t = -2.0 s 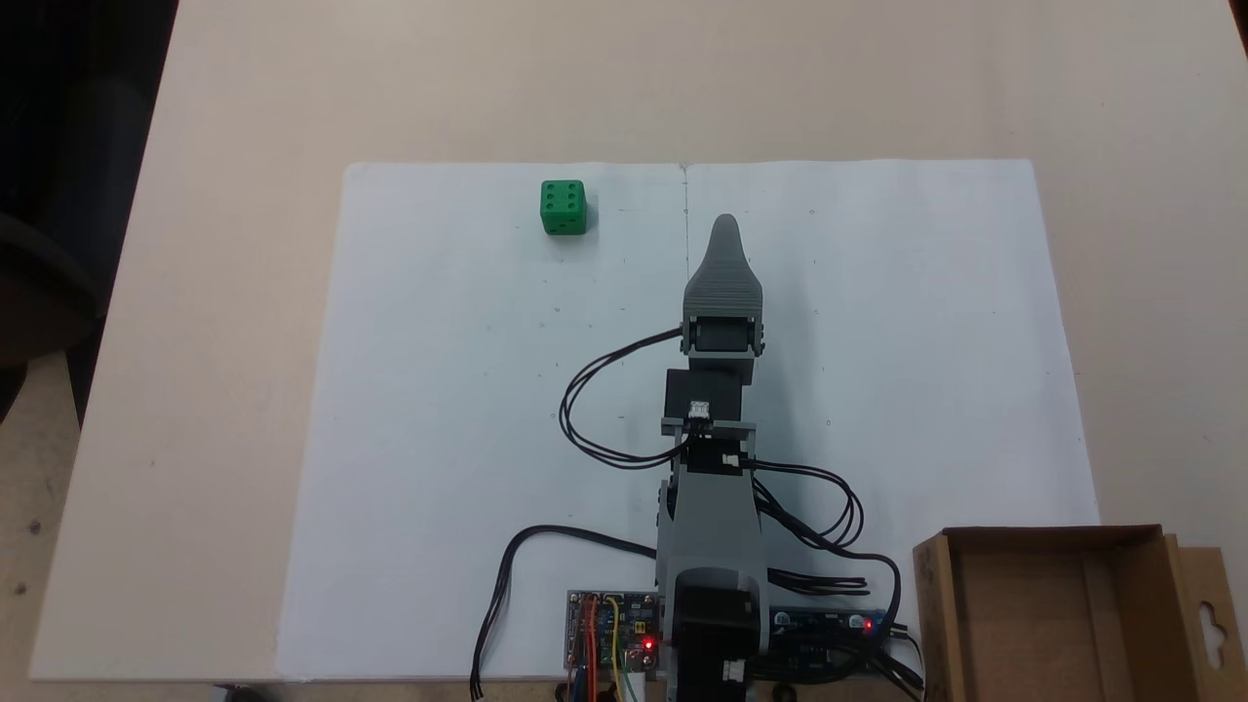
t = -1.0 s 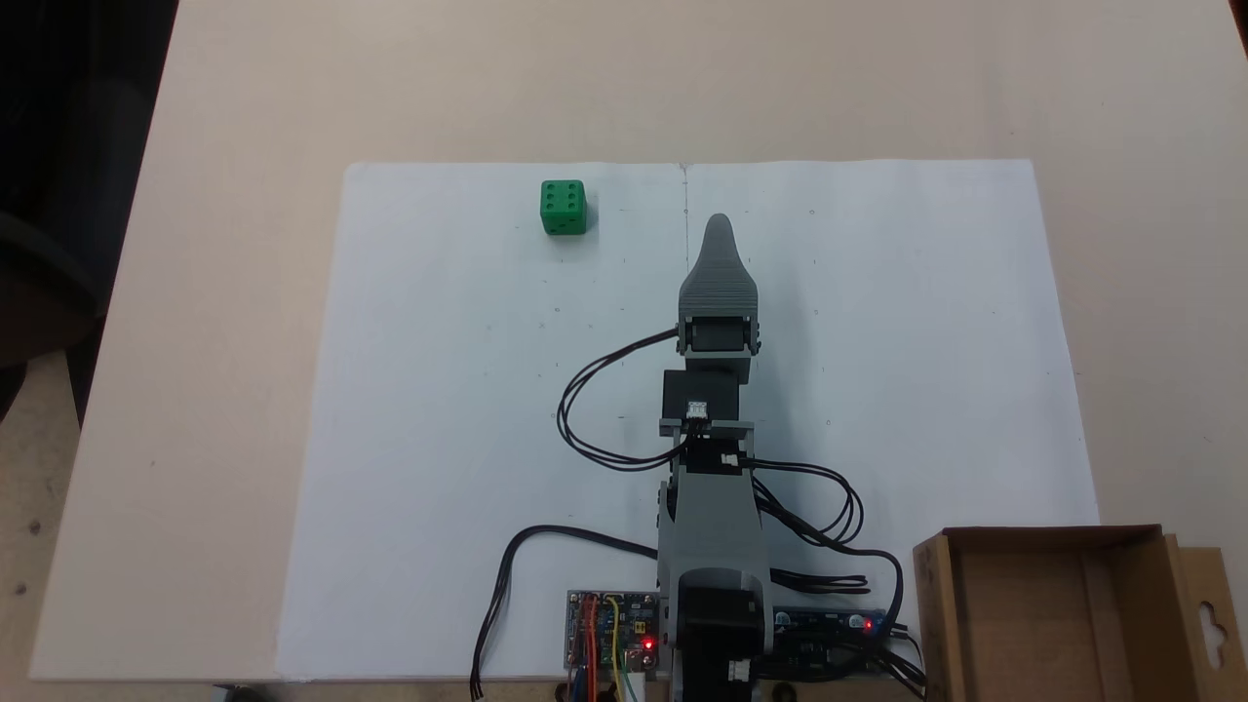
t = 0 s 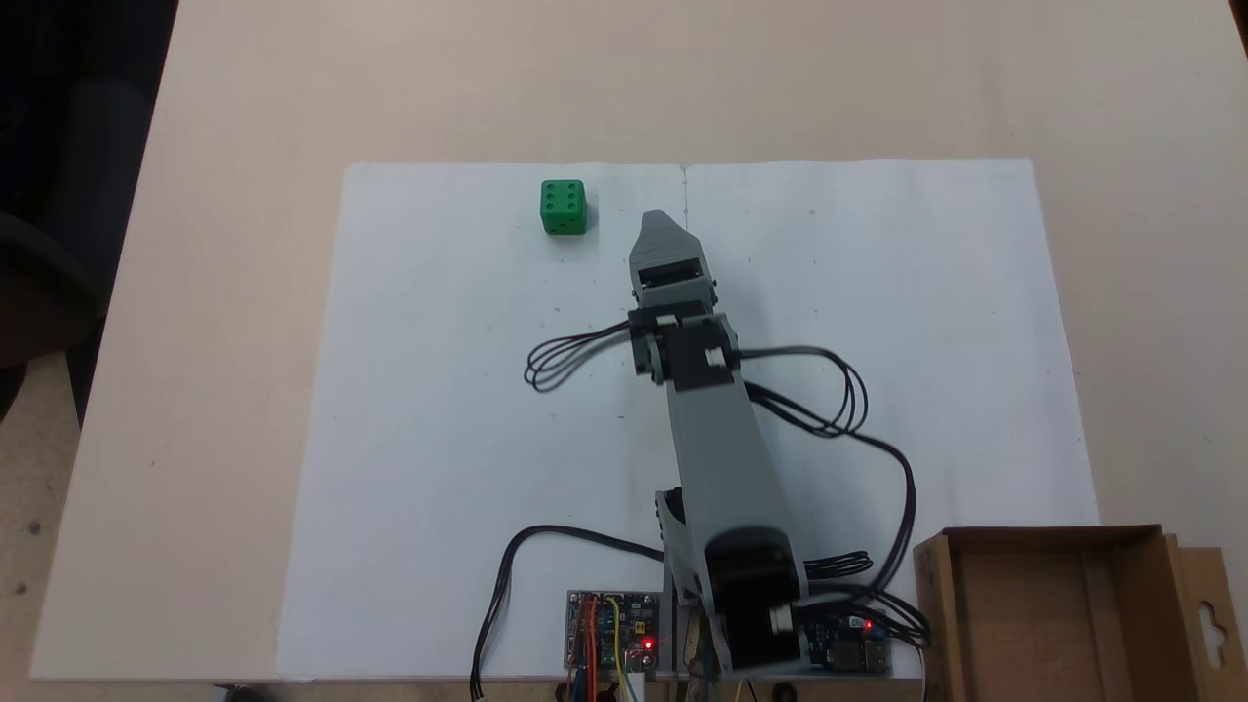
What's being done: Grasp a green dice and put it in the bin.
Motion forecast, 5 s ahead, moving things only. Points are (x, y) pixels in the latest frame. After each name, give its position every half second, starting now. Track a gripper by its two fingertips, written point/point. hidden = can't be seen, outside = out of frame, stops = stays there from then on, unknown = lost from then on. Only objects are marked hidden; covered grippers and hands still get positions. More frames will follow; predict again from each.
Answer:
gripper: (645, 207)/(653, 268) (660, 191)/(663, 255) (677, 172)/(666, 232) (626, 155)/(616, 214) (582, 140)/(574, 198) (577, 154)/(570, 209) (571, 172)/(565, 225) (569, 185)/(564, 237) (563, 196)/(559, 239) (564, 210)/(561, 239) (664, 154)/(652, 184)

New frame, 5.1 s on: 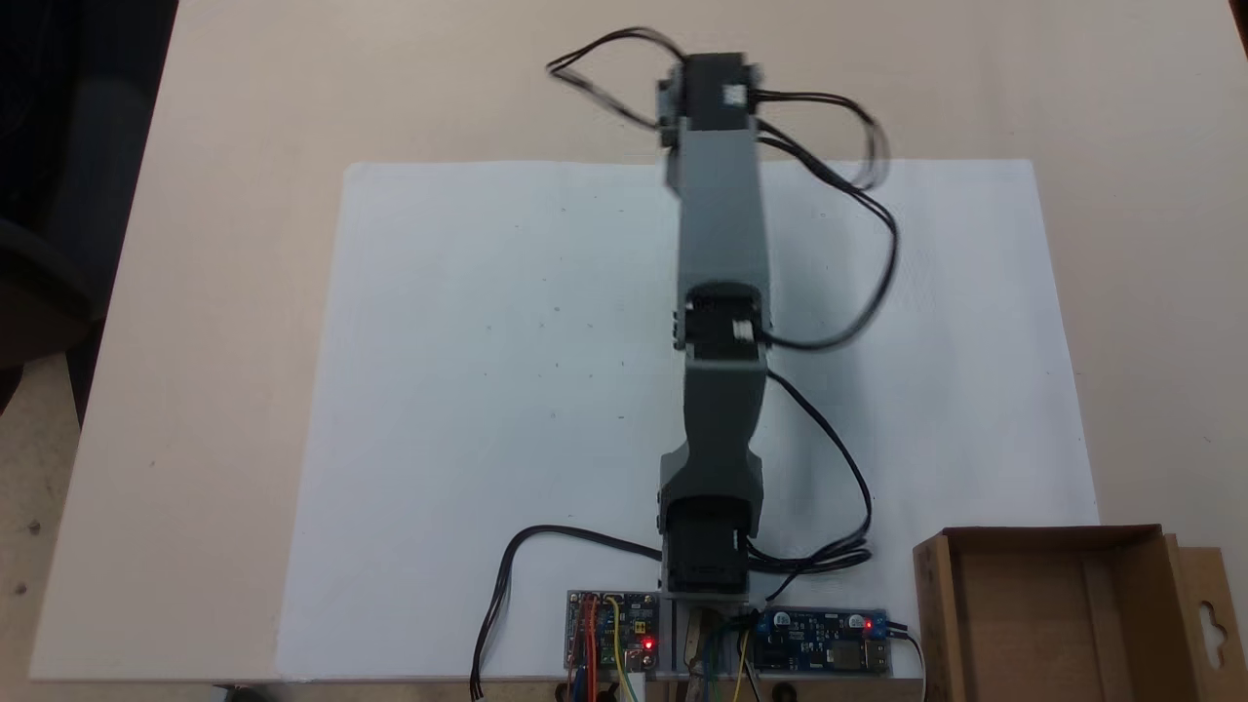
gripper: (713, 141)/(696, 171) (991, 240)/(951, 259) (1145, 468)/(1094, 475) (1161, 595)/(1109, 596) (1127, 611)/(1080, 614) (1147, 608)/(1058, 612) outside/(1193, 486) (1150, 130)/(1085, 189) (828, 73)/(804, 141) (710, 181)/(702, 237) (713, 246)/(704, 292)

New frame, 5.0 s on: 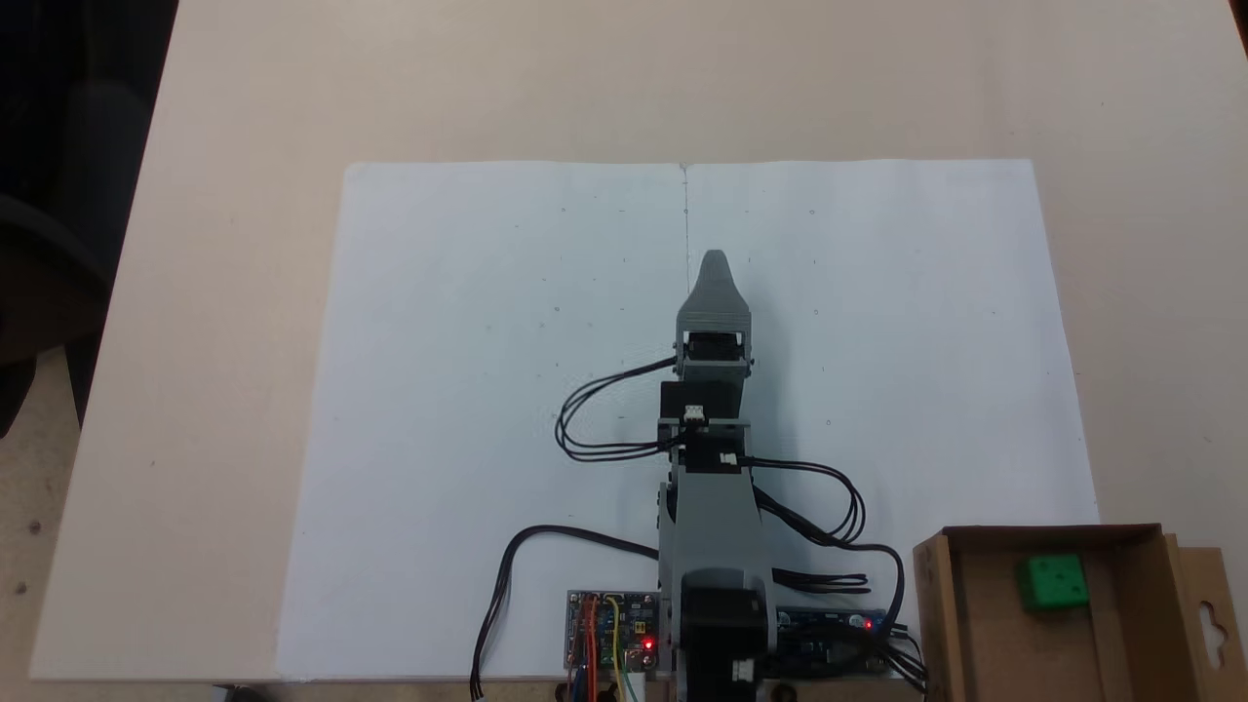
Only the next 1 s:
gripper: (713, 246)/(704, 292) (734, 229)/(723, 261) (732, 228)/(721, 257)

